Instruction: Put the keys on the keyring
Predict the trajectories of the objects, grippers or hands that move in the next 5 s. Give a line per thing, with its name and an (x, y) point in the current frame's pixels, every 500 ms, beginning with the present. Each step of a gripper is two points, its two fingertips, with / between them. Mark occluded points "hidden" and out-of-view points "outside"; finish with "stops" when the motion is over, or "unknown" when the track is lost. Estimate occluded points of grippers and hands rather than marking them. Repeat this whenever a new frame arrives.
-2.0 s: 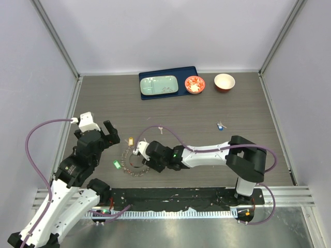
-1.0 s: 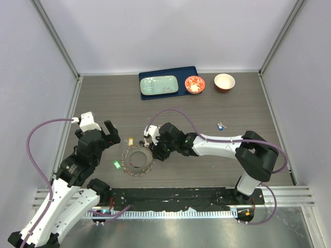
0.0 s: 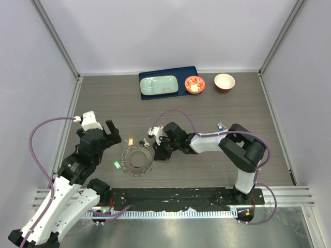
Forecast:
large keyring with coloured tags: (137, 160) (137, 160) (138, 158) (139, 156) (141, 156) (143, 153) (144, 154) stops
robot's left gripper: (98, 135)/(117, 130) (99, 135)/(117, 130) (100, 134)/(119, 130) (104, 132)/(123, 135) (123, 131)/(138, 145) (135, 135)/(144, 148) (139, 139)/(144, 147) (142, 141)/(145, 146) (146, 146)/(146, 148) (147, 149)/(147, 149) (142, 147)/(142, 147)
robot's right gripper: (155, 159)/(155, 157) (153, 159)/(154, 158) (156, 158)/(156, 158) (148, 141)/(148, 141) (147, 142)/(147, 142) (146, 143)/(146, 143) (146, 144)/(146, 144) (146, 145)/(146, 145) (146, 146)/(146, 146) (148, 149)/(147, 149) (148, 143)/(151, 128)

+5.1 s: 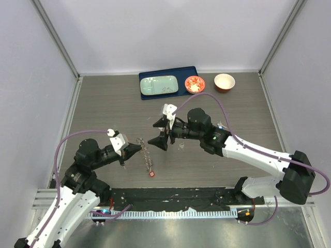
large keyring with coloured tags: (146, 156) (145, 155) (145, 155) (144, 154) (144, 153) (144, 154) (145, 154) (145, 154) (145, 154) (148, 155) (154, 157)
small silver key: (182, 147) (182, 147) (182, 147) (182, 147) (182, 147) (182, 147) (182, 147) (182, 147) (181, 142) (176, 140) (168, 147)
robot's left gripper: (141, 147)/(142, 147) (141, 147)/(141, 147) (140, 145)/(141, 145) (140, 145)/(140, 145) (140, 145)/(140, 145) (140, 145)/(140, 145) (140, 145)/(140, 145) (140, 145)/(140, 145) (140, 145)/(140, 145) (143, 146)/(143, 146) (150, 148)/(150, 148)
robot's right gripper: (149, 142)/(153, 125) (167, 134)/(180, 125) (179, 137)/(188, 134) (182, 143)/(186, 143) (180, 138)/(184, 137) (182, 143)/(185, 143) (183, 143)/(185, 143) (183, 143)/(184, 142) (183, 141)/(183, 141) (179, 131)/(179, 131) (168, 143)/(168, 143)

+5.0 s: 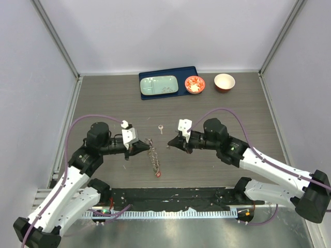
large keyring with coloured tags: (154, 157) (156, 160) (157, 159) (158, 159) (159, 158) (161, 159) stops
robot's left gripper: (150, 147)/(150, 147) (155, 154)/(155, 154) (156, 150)/(156, 150) (156, 151)/(156, 152) (159, 150)/(159, 150) (160, 151)/(160, 151) stops
robot's right gripper: (169, 142)/(169, 142) (167, 146)/(167, 146) (165, 146)/(165, 146) (165, 148)/(165, 148) (165, 147)/(165, 147) (165, 147)/(165, 147) stops

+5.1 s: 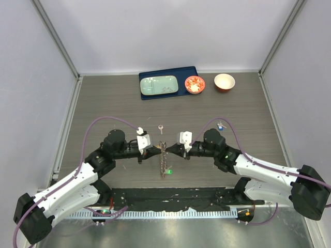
small silver key: (166, 152) (166, 152) (166, 152) (166, 153) (167, 153) (167, 154) (171, 145) (166, 155) (166, 156) (169, 150) (169, 152)
robot's right gripper: (166, 150)/(166, 150) (166, 150)/(166, 150) (165, 151)/(165, 151) (167, 151)/(167, 151) (163, 160)/(163, 160) (166, 152)/(166, 152) (171, 141)/(171, 141) (166, 152)/(166, 152) (166, 150)/(166, 150) (170, 147)/(170, 147) (169, 148)/(169, 148)

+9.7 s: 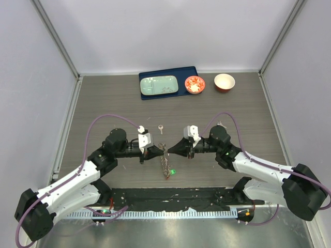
robot's left gripper: (164, 153)/(164, 153) (164, 153)/(164, 153) (165, 151)/(165, 151) (163, 148)/(163, 148) (160, 144)/(160, 144) (154, 138)/(156, 140) (157, 141)/(162, 148) (165, 147)/(168, 156) (169, 150)/(169, 152) (168, 148)/(168, 148) (165, 144)/(165, 144)

